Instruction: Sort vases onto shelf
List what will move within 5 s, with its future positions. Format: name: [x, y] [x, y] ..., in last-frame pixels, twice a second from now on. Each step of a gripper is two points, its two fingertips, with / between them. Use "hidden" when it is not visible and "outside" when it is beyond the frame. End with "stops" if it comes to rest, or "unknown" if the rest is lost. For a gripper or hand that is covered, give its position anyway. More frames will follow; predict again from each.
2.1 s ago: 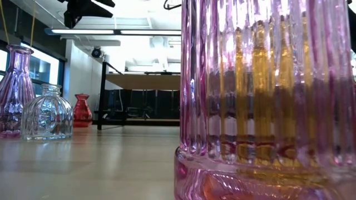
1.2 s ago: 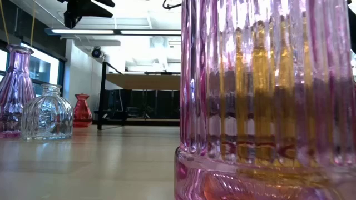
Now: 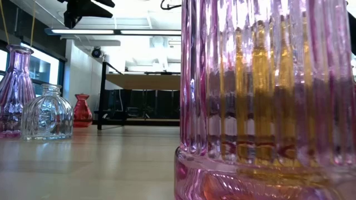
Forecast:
robot's left gripper: [113, 16]/[115, 7] [113, 16]/[115, 8] [113, 16]/[115, 8] [113, 16]/[115, 8] [113, 16]/[115, 8] [113, 15]/[115, 7] [113, 13]/[114, 4] outside outside [33, 25]/[31, 16] [26, 47]/[24, 41]
robot's right gripper: [197, 56]/[198, 57] [197, 56]/[198, 57] [197, 56]/[198, 57] [198, 53]/[199, 54] [198, 49]/[199, 50] [203, 37]/[204, 38] [206, 28]/[207, 30] [204, 12]/[206, 17] outside/[207, 2] outside outside

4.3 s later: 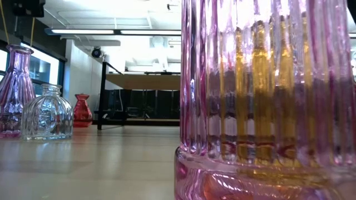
purple conical glass vase: [15, 96] [15, 96] [15, 96] [14, 96] [13, 96] [12, 96] [12, 96] [11, 96] [16, 84] [31, 55] [84, 29]
robot's left gripper: [38, 16]/[36, 6] [32, 32]/[30, 24] [31, 48]/[29, 41] [29, 50]/[26, 43] [27, 55]/[23, 48] [22, 65]/[17, 60] [18, 63]/[17, 62] [13, 61]/[12, 60] [22, 46]/[21, 45] [30, 23]/[29, 22] outside

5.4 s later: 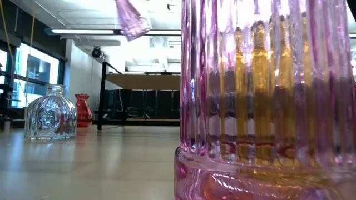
purple conical glass vase: [130, 18] [152, 41] [156, 52] [150, 55] [141, 56] [134, 57] stops
robot's left gripper: outside [144, 23]/[144, 22] [149, 35]/[149, 35] [136, 39]/[137, 38] [134, 39]/[135, 38] [131, 41]/[132, 39] [133, 45]/[135, 44] stops
robot's right gripper: outside outside/[206, 1] outside/[206, 2] [202, 2]/[205, 7] stops

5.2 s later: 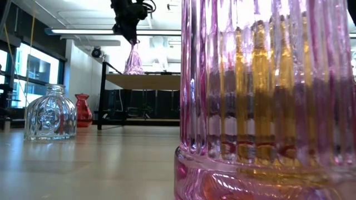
pink ribbed glass vase: [267, 101] [267, 101] [267, 101] [267, 101] [267, 101] [267, 101] [267, 101] [267, 101] [267, 101] [256, 101] [237, 101]
amber glass vase: [268, 103] [268, 103] [268, 103] [268, 103] [268, 103] [268, 103] [268, 103] [268, 103] [268, 103] [271, 103] [276, 104]
robot's left gripper: [133, 46]/[135, 45] [133, 34]/[134, 32] [117, 10]/[119, 7] outside outside outside outside outside stops
robot's right gripper: [202, 4]/[205, 9] [202, 4]/[205, 9] [202, 2]/[205, 7] outside/[199, 0] outside outside outside outside [267, 6]/[272, 21] [284, 28]/[287, 44] [293, 59]/[295, 68]

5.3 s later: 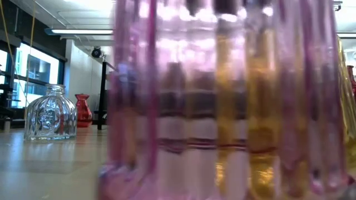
pink ribbed glass vase: [226, 101] [219, 101] stops
amber glass vase: [279, 104] [270, 102] [227, 65] [197, 23] [188, 15] [188, 22] [187, 34] [186, 46] [186, 58] stops
robot's left gripper: outside outside outside outside outside outside outside [99, 1]/outside stops
robot's right gripper: [289, 67]/[290, 68] [284, 69]/[284, 69] [258, 40]/[258, 40] [201, 8]/[201, 8] [181, 17]/[181, 17] [177, 27]/[177, 27] [178, 36]/[178, 36] [176, 45]/[176, 45] [177, 53]/[177, 53] stops

